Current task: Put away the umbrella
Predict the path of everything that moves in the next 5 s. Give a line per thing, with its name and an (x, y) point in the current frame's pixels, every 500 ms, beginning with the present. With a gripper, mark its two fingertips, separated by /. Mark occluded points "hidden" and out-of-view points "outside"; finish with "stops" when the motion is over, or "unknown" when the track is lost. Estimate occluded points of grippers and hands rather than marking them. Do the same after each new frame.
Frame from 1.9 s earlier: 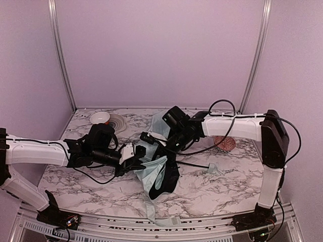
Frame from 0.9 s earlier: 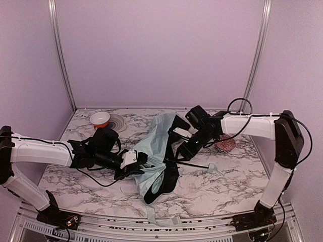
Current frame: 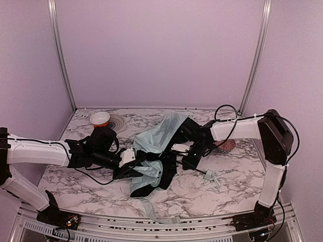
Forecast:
mint green and black umbrella: (160, 157) (168, 121) (166, 87) (165, 86) (165, 88) (166, 103) (154, 142) (150, 161) (147, 179) (148, 181) (149, 183)
robot's left gripper: (142, 166)/(142, 175) (125, 134)/(130, 156) (133, 141)/(136, 160) (146, 145)/(152, 162) (150, 154)/(153, 164) (138, 149)/(138, 149) (139, 129)/(139, 129) (144, 133)/(144, 133) (141, 139)/(141, 139) (129, 114)/(140, 125) (131, 120)/(135, 141)
robot's right gripper: (184, 168)/(185, 168) (196, 131)/(196, 130) (198, 90)/(198, 89) (196, 90)/(196, 89) (196, 90)/(197, 89) (200, 101)/(200, 100) (179, 164)/(179, 163) (173, 199)/(173, 198) (172, 207)/(172, 207) (173, 206)/(173, 205) (174, 204)/(174, 204)

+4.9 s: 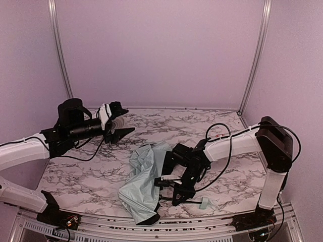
mint green and black umbrella: (149, 183) (150, 182) (150, 182) (150, 180) (150, 179) (152, 179) (153, 178) (153, 178) (153, 179) (153, 178) (153, 176)
robot's left gripper: (127, 112)/(134, 129) (138, 180)/(129, 202) (134, 192)/(134, 193) (140, 168)/(140, 168) (136, 173)/(136, 173) (141, 163)/(141, 164) (149, 158)/(149, 158) (145, 168)/(145, 168) (144, 168)/(144, 168) (143, 160)/(146, 169) (147, 155)/(145, 175)
robot's right gripper: (174, 204)/(174, 204) (174, 204)/(174, 203) (174, 204)/(174, 203) (173, 199)/(173, 197) (170, 181)/(169, 171) (150, 164)/(152, 161) (153, 169)/(155, 168) (167, 132)/(171, 130) (154, 161)/(158, 157) (158, 163)/(158, 163) (160, 166)/(160, 166)

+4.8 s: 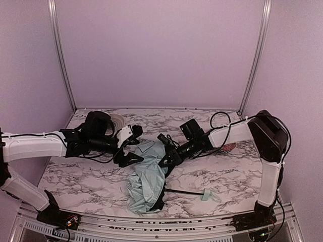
mint green and black umbrella: (153, 177) (153, 176) (153, 176) (152, 176) (152, 176) (152, 176) (152, 176) (152, 174) (153, 168) stops
robot's left gripper: (139, 144)/(143, 160) (147, 182)/(140, 200) (151, 184)/(151, 184) (149, 162)/(149, 162) (146, 171)/(146, 171) (145, 169)/(146, 169) (143, 162)/(145, 167) (131, 141)/(137, 153) (139, 148)/(145, 156) (147, 162)/(151, 168) (143, 162)/(149, 168)
robot's right gripper: (160, 165)/(160, 165) (160, 168)/(160, 168) (159, 170)/(159, 170) (154, 177)/(154, 177) (163, 167)/(166, 167) (152, 161)/(156, 161) (149, 167)/(149, 167) (144, 160)/(144, 160) (141, 149)/(141, 149) (147, 136)/(147, 136) (152, 148)/(152, 148)

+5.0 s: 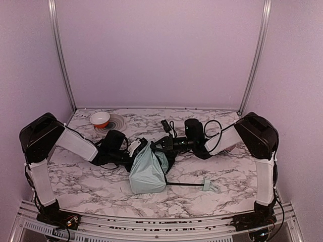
mint green and black umbrella: (154, 168) (154, 166) (153, 165) (154, 164) (155, 160) (153, 159) (153, 162) (153, 162) (153, 162) (154, 162) (154, 166)
robot's left gripper: (144, 162)/(149, 169) (128, 155)/(137, 161) (134, 139)/(142, 146) (143, 155)/(145, 157) (144, 154)/(144, 154) (148, 150)/(148, 150) (144, 162)/(144, 162) (145, 162)/(145, 162) (145, 162)/(145, 162) (128, 144)/(138, 146) (123, 138)/(127, 151)
robot's right gripper: (152, 146)/(152, 146) (153, 153)/(153, 153) (149, 153)/(149, 153) (146, 140)/(147, 140) (162, 146)/(168, 147) (151, 158)/(152, 158) (164, 130)/(166, 130) (145, 181)/(146, 159) (149, 183)/(149, 168) (149, 181)/(149, 173) (154, 184)/(154, 180)

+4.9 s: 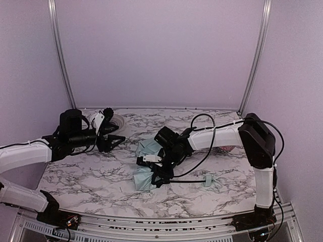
mint green and black umbrella: (154, 166) (154, 168) (155, 169) (156, 169) (156, 171) (156, 176) stops
robot's left gripper: (119, 128)/(125, 139) (143, 172)/(139, 194) (144, 178)/(142, 195) (144, 179)/(142, 197) (144, 158)/(145, 182) (135, 158)/(142, 171) (143, 163)/(148, 172) (132, 144)/(138, 157) (142, 170)/(144, 182) (149, 180)/(151, 190) (150, 185)/(150, 185)
robot's right gripper: (153, 184)/(153, 180) (153, 186)/(153, 184) (152, 182)/(153, 179) (163, 141)/(167, 139) (157, 147)/(164, 145) (149, 149)/(155, 147) (158, 154)/(165, 151) (156, 174)/(163, 171) (153, 185)/(161, 182) (157, 179)/(164, 176) (168, 166)/(168, 166)

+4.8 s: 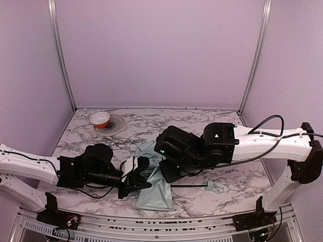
robot's left gripper: (151, 185)/(151, 186) (147, 179)/(147, 179) (146, 184)/(146, 184) (147, 185)/(147, 185) (143, 189)/(143, 190) (143, 188)/(143, 188) (143, 186)/(144, 191) (138, 167)/(142, 181) (144, 173)/(145, 173) (142, 158)/(144, 165) (152, 168)/(154, 177)
robot's right gripper: (165, 171)/(168, 170) (172, 162)/(172, 162) (160, 151)/(169, 148) (153, 163)/(163, 163) (170, 146)/(170, 146) (161, 159)/(170, 160) (156, 173)/(156, 173) (154, 169)/(154, 169) (160, 161)/(160, 161) (161, 151)/(161, 151) (159, 148)/(159, 148)

